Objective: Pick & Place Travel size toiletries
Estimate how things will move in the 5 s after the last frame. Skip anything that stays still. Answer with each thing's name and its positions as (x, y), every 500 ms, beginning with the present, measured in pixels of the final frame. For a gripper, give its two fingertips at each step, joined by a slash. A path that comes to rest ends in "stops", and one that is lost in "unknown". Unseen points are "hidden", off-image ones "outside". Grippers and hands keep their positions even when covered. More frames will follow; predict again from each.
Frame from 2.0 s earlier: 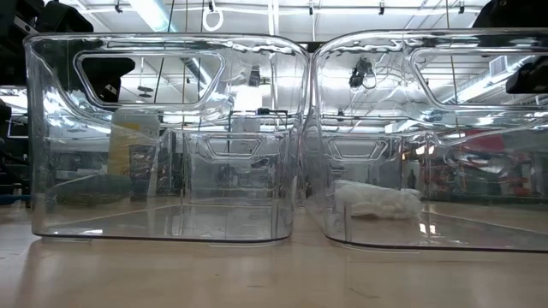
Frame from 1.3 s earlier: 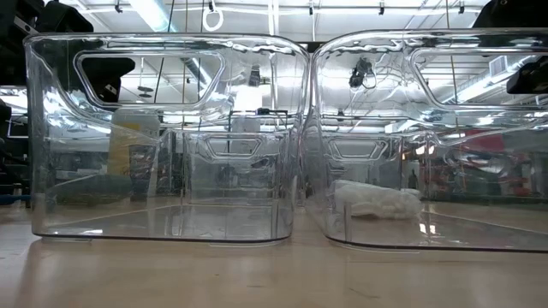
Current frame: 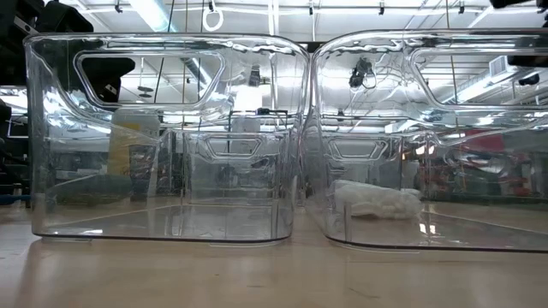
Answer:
dark tube with black cap: hidden hidden hidden hidden (369, 8) (321, 12) (286, 4) (275, 22) (262, 40) (253, 97) (253, 102)
robot's right gripper: outside outside outside outside outside/(381, 1) outside outside outside (275, 26)/(275, 27) (265, 74)/(265, 75) (265, 80)/(265, 81)

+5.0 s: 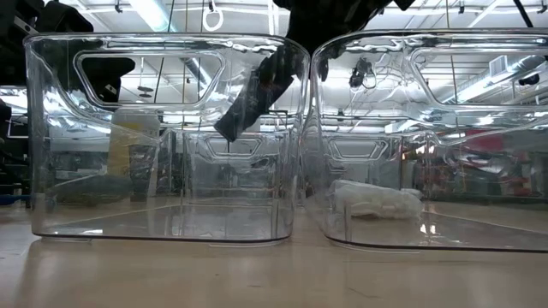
dark tube with black cap: (253, 102) (230, 147) (207, 192) (203, 201) stops
robot's right gripper: (265, 80)/(265, 81) (266, 76)/(265, 82) (271, 78)/(271, 85) (286, 22)/(285, 26) (314, 17)/(313, 17) (364, 13)/(363, 13) (446, 10)/(445, 10) outside outside outside outside

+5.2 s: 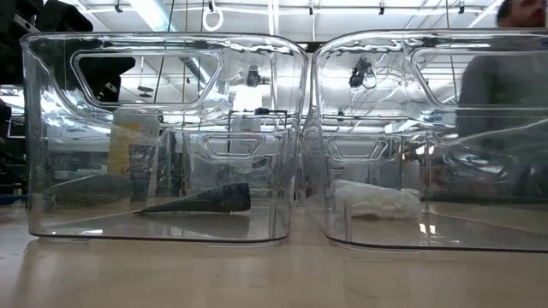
dark tube with white label: hidden hidden hidden hidden hidden hidden hidden hidden (479, 56) (447, 41) (415, 35)
robot's right gripper: outside outside outside outside outside outside outside outside/(528, 83) (519, 56)/(467, 58) (458, 32)/(424, 44) (415, 16)/(396, 36)

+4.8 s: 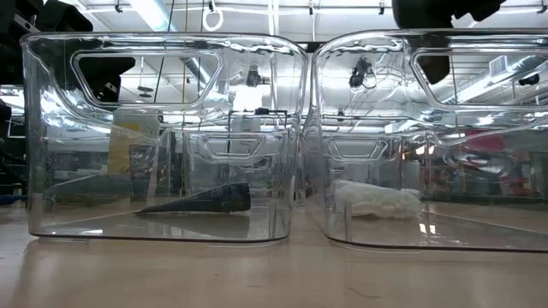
dark tube with white label: (426, 31) (400, 42) (351, 64) (305, 73) (270, 91) (257, 118) (254, 138) (252, 156) (248, 187) stops
robot's right gripper: (426, 17)/(403, 35) (402, 30)/(388, 47) (343, 55)/(344, 66) (295, 73)/(302, 80) (259, 85)/(268, 93) (250, 111)/(260, 117) (242, 139)/(254, 145) (243, 146)/(256, 151) (246, 148)/(259, 153) (248, 113)/(255, 118) (259, 85)/(262, 87)

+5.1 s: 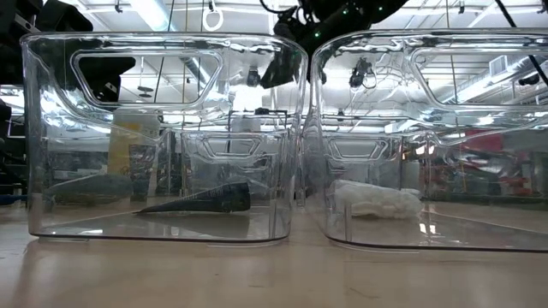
robot's right gripper: (263, 84)/(265, 86) (308, 96)/(309, 96) (358, 113)/(359, 113) (402, 134)/(404, 134) (404, 149)/(407, 149) (391, 164)/(401, 165) (379, 177)/(397, 179) (379, 188)/(396, 189) (377, 195)/(394, 196) (380, 198)/(392, 199) (382, 198)/(389, 199)

